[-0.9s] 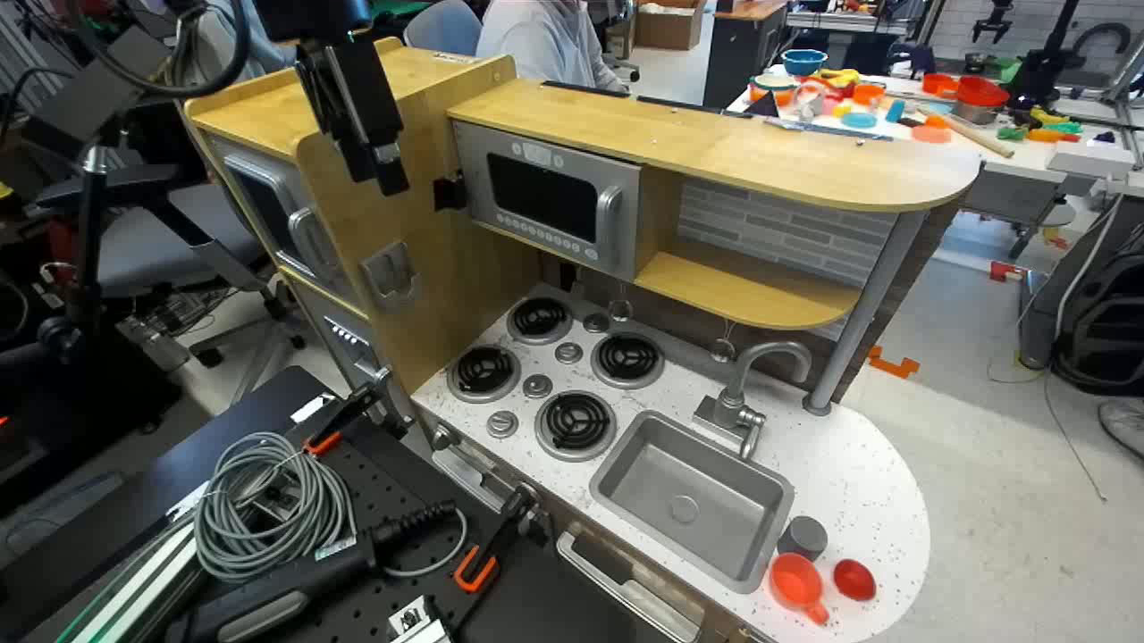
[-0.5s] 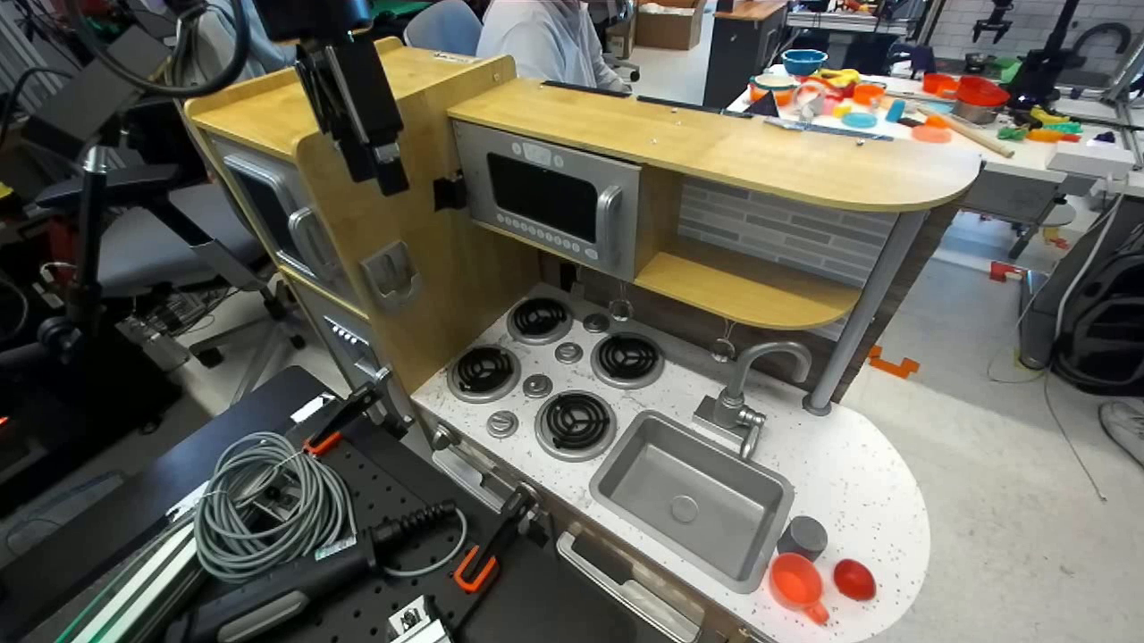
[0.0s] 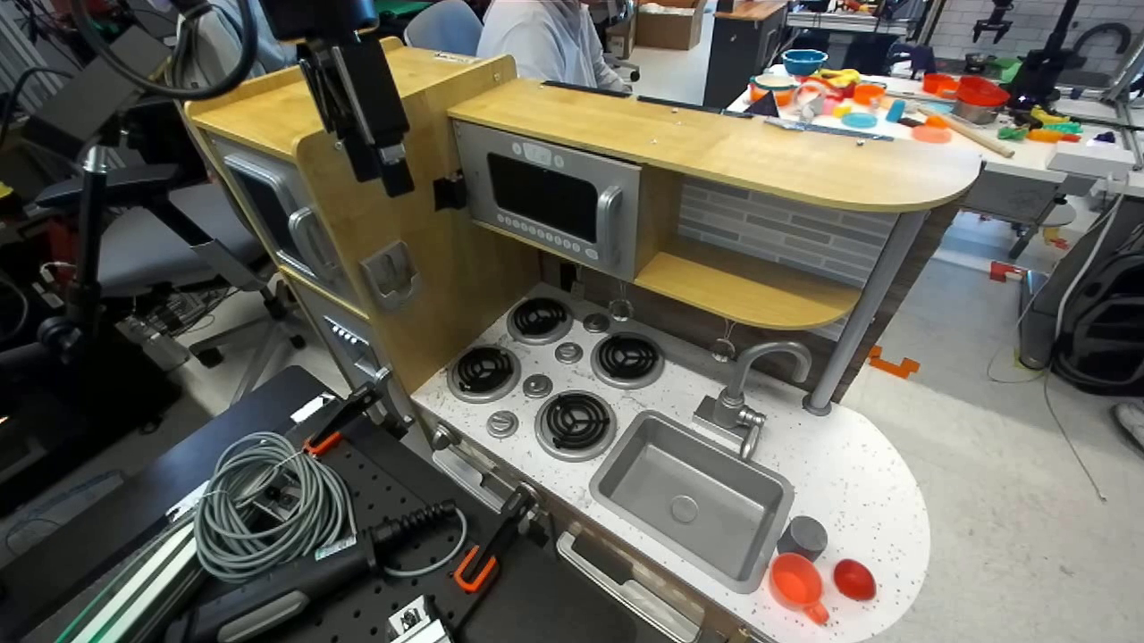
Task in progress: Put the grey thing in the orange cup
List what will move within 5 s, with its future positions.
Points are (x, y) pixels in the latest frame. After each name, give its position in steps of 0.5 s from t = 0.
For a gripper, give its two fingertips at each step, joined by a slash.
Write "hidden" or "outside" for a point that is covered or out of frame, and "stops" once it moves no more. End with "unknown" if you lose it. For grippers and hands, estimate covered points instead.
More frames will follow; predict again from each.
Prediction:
gripper: (405, 191)/(375, 179) (514, 248)/(462, 214) (684, 390)/(612, 319) (817, 495)/(731, 411) (869, 571)/(777, 486) (865, 597)/(778, 522) (874, 621)/(790, 556) (864, 580)/(785, 528) (850, 573)/(776, 526) (843, 565)/(771, 523) (823, 552)/(784, 529)

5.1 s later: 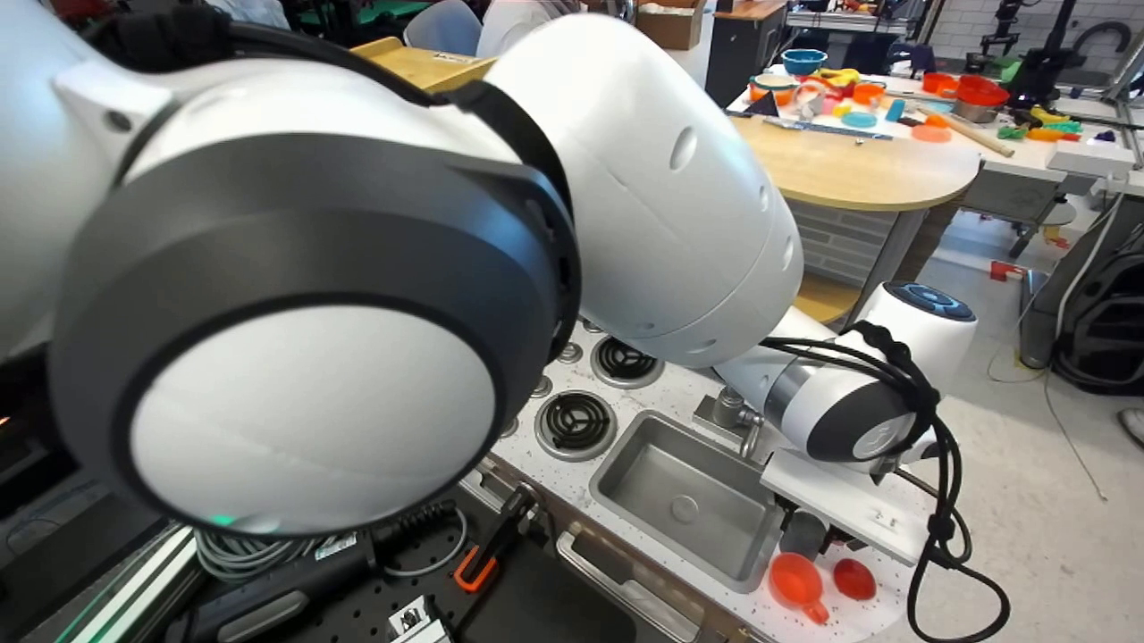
grey cylindrical cup: (803, 536) (820, 518) (835, 486) (809, 518) (802, 572) (788, 595) (791, 574) (804, 564) (809, 568) (803, 573) (797, 577)
gripper: (822, 549)/(788, 530) (842, 527)/(809, 510) (857, 496)/(821, 477) (832, 531)/(796, 507) (826, 589)/(790, 560) (808, 612)/(775, 581) (808, 593)/(777, 562) (825, 581)/(794, 550) (831, 585)/(800, 555) (835, 591)/(793, 549) (866, 580)/(794, 518)

